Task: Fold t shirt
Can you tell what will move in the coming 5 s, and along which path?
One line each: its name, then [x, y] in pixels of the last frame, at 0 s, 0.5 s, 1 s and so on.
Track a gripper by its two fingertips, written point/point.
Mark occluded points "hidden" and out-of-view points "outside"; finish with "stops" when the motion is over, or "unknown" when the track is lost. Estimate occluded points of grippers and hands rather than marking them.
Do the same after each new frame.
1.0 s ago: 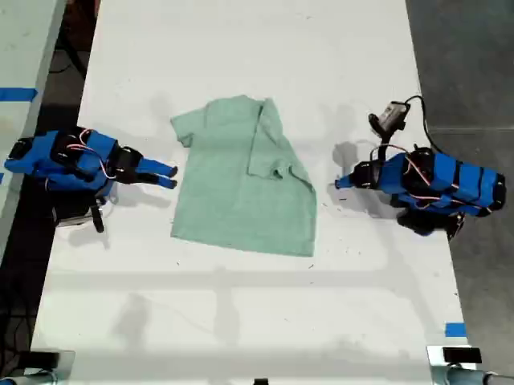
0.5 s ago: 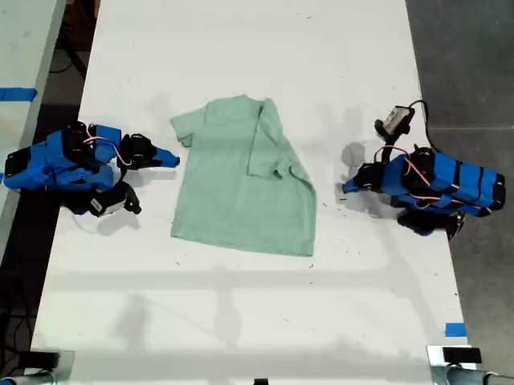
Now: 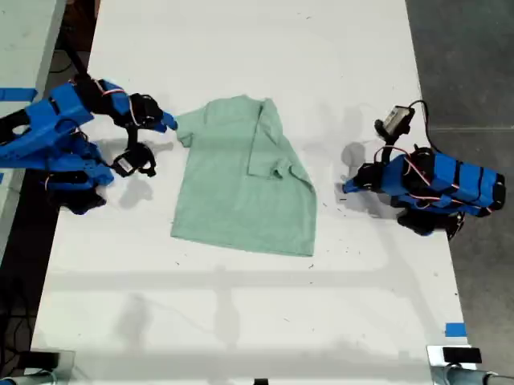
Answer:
robot's left gripper: [173, 125]/[178, 123] [175, 114]/[189, 114] [176, 114]/[176, 114] [223, 120]/[224, 120] [233, 115]/[250, 113] [167, 96]/[167, 96] [182, 166]/[182, 166] stops

